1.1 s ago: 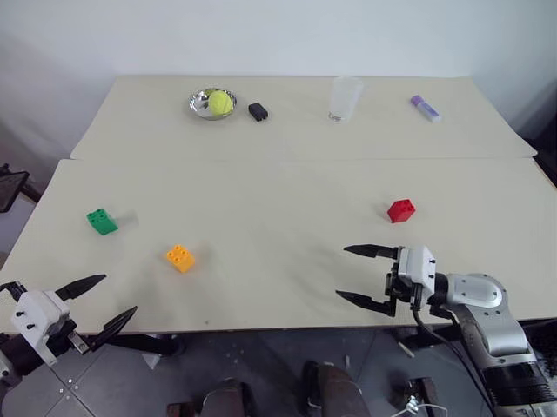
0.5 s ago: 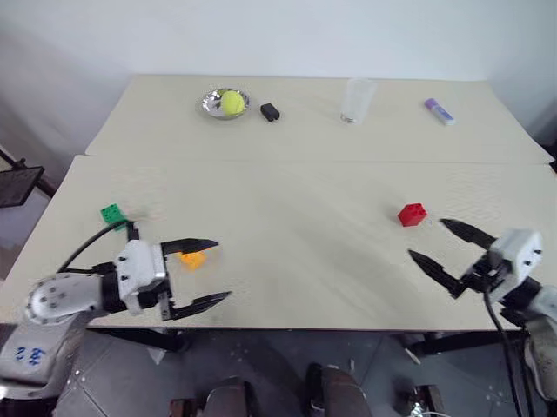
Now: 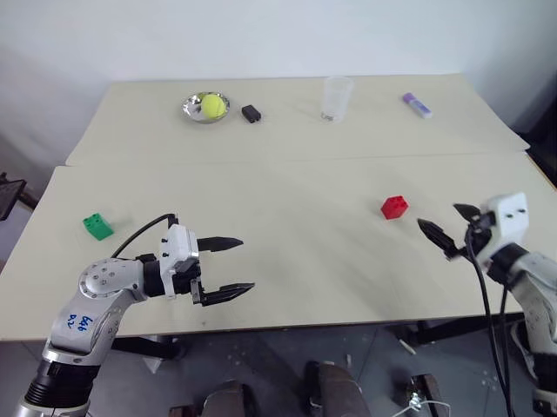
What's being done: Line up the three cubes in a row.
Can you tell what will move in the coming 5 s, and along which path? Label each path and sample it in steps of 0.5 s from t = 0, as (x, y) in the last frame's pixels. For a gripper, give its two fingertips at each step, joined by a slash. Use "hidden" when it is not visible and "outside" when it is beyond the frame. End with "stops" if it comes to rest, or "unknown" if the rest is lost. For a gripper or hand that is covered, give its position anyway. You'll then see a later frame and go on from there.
red cube: (394, 208) (400, 208) (345, 227) (306, 239) stops
green cube: (98, 227) (102, 222) (102, 222) (102, 222) (102, 222) (102, 222) (102, 222) (102, 222) (153, 219) (240, 222) (258, 236)
left gripper: (244, 242)/(255, 284) (238, 242)/(250, 281) (228, 241)/(242, 281) (194, 235)/(215, 271) (119, 257)/(152, 281) (42, 275)/(84, 280) (59, 237)/(94, 228) (87, 222)/(110, 210) (146, 217)/(161, 220) (240, 211)/(247, 230) (257, 216)/(260, 237)
right gripper: (453, 205)/(417, 219) (412, 197)/(387, 207) (344, 219)/(336, 234) (303, 220)/(305, 249) (311, 216)/(313, 256) (320, 220)/(322, 265) (315, 217)/(318, 263) (312, 219)/(314, 265) (323, 216)/(323, 262) (344, 216)/(340, 261) (349, 221)/(343, 267)

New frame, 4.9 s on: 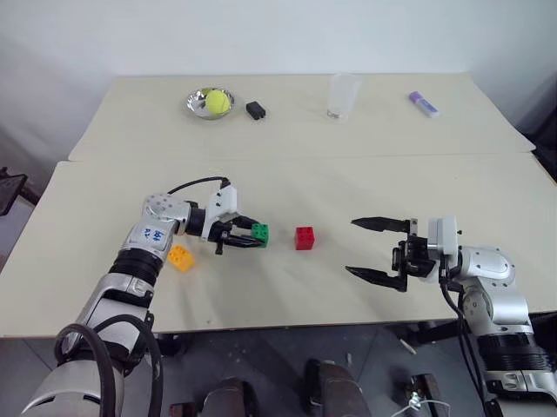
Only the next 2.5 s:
orange cube: (179, 259) (179, 259) (179, 259) (182, 257) (180, 252) (224, 231)
left gripper: (262, 225)/(265, 242) (238, 180)/(242, 217) (90, 267)/(119, 290) (150, 255)/(177, 278) (173, 251)/(188, 261) (221, 225)/(226, 242)
right gripper: (351, 222)/(345, 268) (341, 221)/(338, 266) (305, 221)/(307, 272) (305, 228)/(311, 280) (312, 238)/(314, 288) (329, 241)/(328, 289)

